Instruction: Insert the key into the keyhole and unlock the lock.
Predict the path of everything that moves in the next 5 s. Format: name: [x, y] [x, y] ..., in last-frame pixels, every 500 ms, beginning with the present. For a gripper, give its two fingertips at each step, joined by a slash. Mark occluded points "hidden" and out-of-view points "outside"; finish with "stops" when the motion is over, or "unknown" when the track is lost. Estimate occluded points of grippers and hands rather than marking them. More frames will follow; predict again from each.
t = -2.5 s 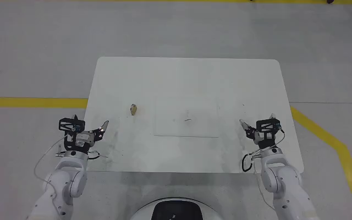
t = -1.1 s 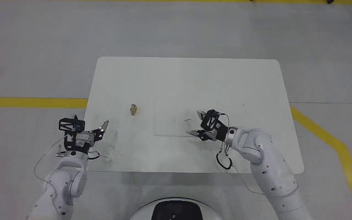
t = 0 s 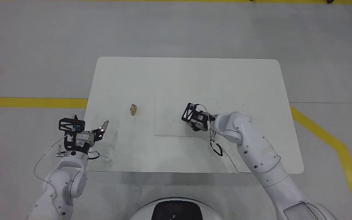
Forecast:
small silver key: hidden hidden [189, 105] [190, 104] [191, 103] [191, 102] [192, 102] [194, 98] [190, 98] [188, 100] [188, 100]
left gripper: [108, 121]/[75, 115] [108, 121]/[75, 115] [108, 121]/[75, 115] [119, 119]/[89, 111] [139, 116]/[111, 105] [156, 111]/[131, 98] [166, 100]/[142, 91] [177, 91]/[168, 95] [186, 90]/[179, 91] [189, 94]/[183, 91] [190, 97]/[185, 93]
right gripper: [186, 122]/[188, 118] [188, 116]/[190, 112] [190, 109]/[192, 105] [192, 106]/[194, 102] [193, 105]/[195, 101] [194, 104]/[196, 101] [194, 104]/[196, 101] [195, 100]/[198, 97] [191, 100]/[193, 96] [189, 101]/[191, 98] [188, 102]/[190, 98]

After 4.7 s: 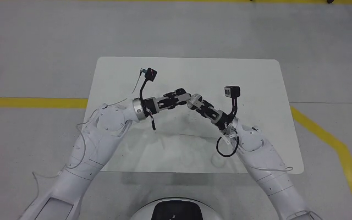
brass padlock: hidden hidden hidden hidden [133, 109] [133, 109] [133, 109] [133, 109] [133, 109] [137, 107] [150, 98]
left gripper: [190, 96]/[184, 92] [189, 97]/[185, 93] [188, 97]/[185, 94] [187, 97]/[184, 93] [168, 87]/[159, 80] [153, 89]/[139, 79] [147, 101]/[130, 90] [141, 113]/[122, 101] [138, 112]/[129, 104] [137, 106]/[134, 102] [149, 96]/[146, 93]

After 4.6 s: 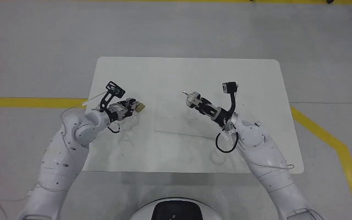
brass padlock: [137, 106] [153, 96] [162, 92] [169, 92] [172, 97] [168, 96] [167, 94] [169, 94] [186, 89] [197, 89] [201, 91]
small silver key: [187, 94] [187, 94] [196, 88] [196, 84] [185, 85] [188, 83] [199, 80] [210, 76] [218, 85] [223, 96] [224, 100]
left gripper: [137, 105]/[134, 102] [152, 94]/[149, 91] [160, 90]/[157, 88] [167, 89]/[163, 87] [170, 94]/[167, 91] [168, 92]/[166, 89] [167, 89]/[165, 87] [171, 89]/[168, 87] [188, 85]/[185, 83] [198, 85]/[196, 84] [203, 87]/[200, 85]
right gripper: [188, 97]/[190, 94] [188, 97]/[190, 94] [195, 91]/[198, 88] [195, 87]/[198, 84] [185, 88]/[187, 85] [188, 86]/[191, 84] [199, 83]/[202, 80] [210, 80]/[213, 78] [218, 89]/[221, 86] [223, 99]/[226, 97] [224, 104]/[227, 102]

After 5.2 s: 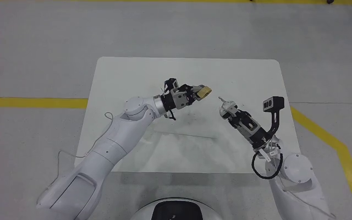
brass padlock: [202, 92] [207, 97] [207, 99] [207, 99] [206, 101] [205, 98] [205, 94] [207, 92] [210, 91] [213, 91] [214, 92]
small silver key: [223, 101] [221, 106] [218, 108] [216, 107] [215, 108] [216, 107] [218, 106] [220, 103] [221, 98] stops
left gripper: [203, 88]/[201, 86] [208, 94]/[206, 92] [208, 95]/[206, 94] [208, 95]/[206, 94] [208, 97]/[206, 95] [207, 94]/[205, 92] [206, 91]/[204, 89] [208, 89]/[205, 87] [211, 87]/[208, 85] [213, 87]/[211, 85] [213, 88]/[211, 86]
right gripper: [223, 104]/[227, 102] [221, 109]/[224, 107] [218, 111]/[221, 109] [216, 110]/[220, 108] [215, 111]/[218, 108] [216, 110]/[220, 107] [218, 109]/[221, 107] [220, 106]/[223, 104] [221, 102]/[224, 100] stops

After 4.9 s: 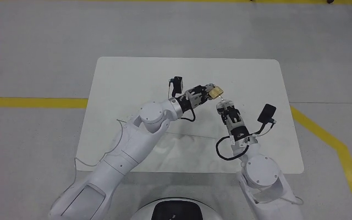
brass padlock: [214, 91] [213, 94] [209, 91] [205, 88] [199, 87] [192, 91] [188, 94] [186, 94] [184, 92] stops
small silver key: [222, 98] [220, 99] [216, 96] [212, 94] [206, 93] [199, 94] [193, 96] [192, 97] [190, 96] stops
left gripper: [213, 87]/[211, 85] [213, 89]/[211, 87] [209, 87]/[206, 85] [204, 84]/[201, 82] [198, 84]/[196, 82] [192, 88]/[190, 86] [189, 91]/[186, 89] [186, 91]/[184, 89] [183, 88]/[181, 86] [181, 87]/[178, 85] [180, 87]/[178, 85]
right gripper: [222, 102]/[225, 100] [219, 103]/[223, 101] [221, 108]/[228, 97] [222, 114]/[233, 94] [218, 113]/[235, 90] [209, 102]/[224, 89] [202, 95]/[206, 92] [192, 98]/[198, 93] [190, 105]/[204, 88] [188, 108]/[203, 90] [188, 103]/[193, 96]

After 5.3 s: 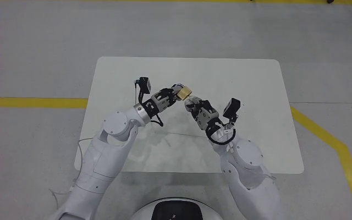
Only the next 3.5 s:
brass padlock: [183, 92] [182, 92] [181, 93] [178, 94] [171, 102] [168, 110] [166, 108] [165, 108]
small silver key: [189, 97] [188, 99] [188, 100] [186, 101] [178, 109] [171, 117] [168, 114] [167, 114]
left gripper: [181, 87]/[179, 86] [181, 88]/[178, 86] [180, 89]/[177, 86] [176, 89]/[173, 87] [170, 96]/[168, 94] [168, 105]/[166, 105] [149, 91]/[146, 101] [130, 82]/[125, 96]
right gripper: [188, 100]/[190, 97] [187, 101]/[190, 99] [188, 101]/[190, 100] [194, 98]/[188, 105] [204, 90]/[184, 114] [208, 87]/[183, 118] [208, 87]/[183, 118] [214, 85]/[186, 112]

